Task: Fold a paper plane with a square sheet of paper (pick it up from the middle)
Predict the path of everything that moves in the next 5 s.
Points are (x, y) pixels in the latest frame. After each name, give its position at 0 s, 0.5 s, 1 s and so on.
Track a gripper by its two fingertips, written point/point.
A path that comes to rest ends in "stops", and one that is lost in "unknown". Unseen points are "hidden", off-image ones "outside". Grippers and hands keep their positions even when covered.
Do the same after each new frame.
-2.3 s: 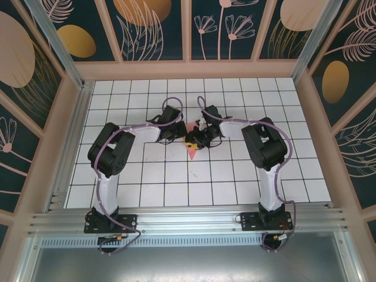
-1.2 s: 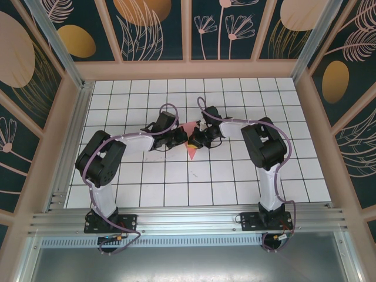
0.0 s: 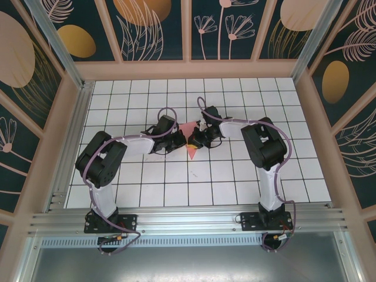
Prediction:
robot's left gripper: (185, 142)/(185, 142) (186, 142)/(186, 142) (185, 143)/(185, 143) (185, 143)/(185, 143) (184, 143)/(184, 143) (182, 142)/(182, 142) (187, 153)/(187, 153) (193, 155)/(193, 155) (193, 153)/(193, 153) (192, 155)/(192, 155) (195, 153)/(195, 153)

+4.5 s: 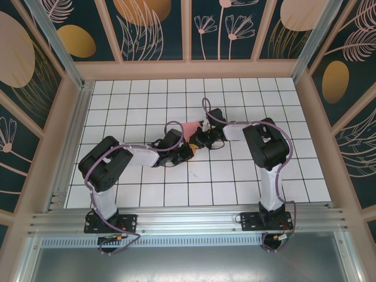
pink folded paper: (192, 137) (192, 137) (192, 136) (192, 136) (192, 136) (192, 136) (192, 135) (191, 135) (191, 135) (193, 132) (200, 123)
robot's right gripper: (189, 145)/(189, 145) (188, 144)/(188, 144) (188, 144)/(188, 144) (188, 144)/(188, 144) (188, 144)/(188, 144) (188, 143)/(188, 143) (194, 126)/(197, 128) (191, 145)/(191, 145) (191, 148)/(191, 148) (195, 141)/(195, 141) (206, 125)/(206, 125)

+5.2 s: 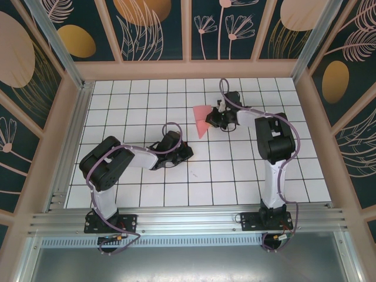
pink folded paper: (203, 119) (203, 120) (191, 133) (189, 140) stops
robot's left gripper: (192, 154)/(192, 154) (189, 148)/(190, 148) (183, 146)/(185, 144) (188, 148)/(188, 148) (186, 155)/(186, 155) (188, 154)/(188, 154) (187, 157)/(187, 157) stops
robot's right gripper: (206, 122)/(206, 122) (204, 128)/(205, 128) (194, 143)/(194, 143) (191, 151)/(191, 151) (191, 150)/(191, 150) (191, 150)/(191, 150) (189, 146)/(190, 146) (191, 150)/(191, 150) (192, 148)/(192, 148) (201, 138)/(201, 138) (199, 136)/(200, 137)

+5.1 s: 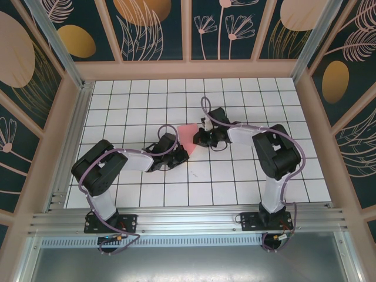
pink folded paper: (188, 140) (188, 140) (188, 139) (188, 139) (188, 139) (188, 139) (192, 140) (193, 141) (194, 141) (196, 142) (196, 144)
robot's left gripper: (187, 157)/(187, 157) (187, 157)/(187, 157) (186, 152)/(190, 150) (183, 141)/(186, 140) (182, 144)/(182, 144) (182, 145)/(182, 145) (180, 147)/(182, 146) (186, 151)/(192, 152) (189, 152)/(195, 154) stops
robot's right gripper: (194, 142)/(194, 142) (196, 140)/(196, 141) (202, 133)/(208, 137) (199, 135)/(207, 141) (195, 142)/(201, 145) (192, 142)/(195, 144) (196, 144)/(196, 144) (201, 147)/(201, 147) stops

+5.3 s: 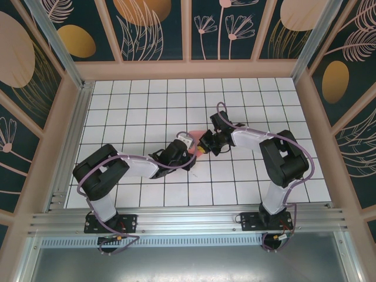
pink folded paper: (197, 146) (197, 147) (196, 147) (194, 148) (193, 148) (190, 148) (188, 149) stops
robot's left gripper: (190, 155)/(194, 157) (191, 156)/(191, 156) (189, 159)/(190, 160) (188, 161)/(189, 161) (186, 160)/(186, 160) (183, 159)/(183, 159) (182, 158)/(182, 158) (181, 157)/(182, 157) stops
robot's right gripper: (199, 149)/(199, 149) (198, 146)/(201, 150) (199, 141)/(204, 146) (198, 141)/(204, 147) (199, 142)/(204, 145) (193, 145)/(197, 147) (188, 145)/(192, 147) (186, 145)/(191, 146) (189, 135)/(195, 138) (185, 138)/(191, 140) (183, 146)/(189, 148)

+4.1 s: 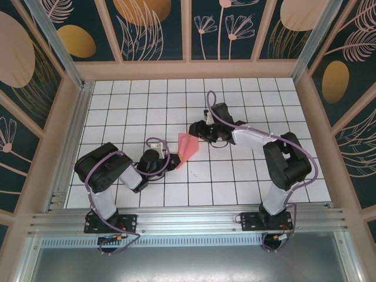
robot's left gripper: (181, 157)/(181, 157) (179, 156)/(179, 156) (180, 156)/(180, 156) (179, 156)/(181, 155) (174, 146)/(177, 143) (176, 145)/(179, 143) (178, 144)/(179, 143) (177, 143)/(177, 143) (176, 144)/(176, 144) (176, 144)/(177, 144) (175, 142)/(177, 141)
robot's right gripper: (190, 132)/(196, 136) (185, 140)/(190, 142) (182, 145)/(188, 147) stops

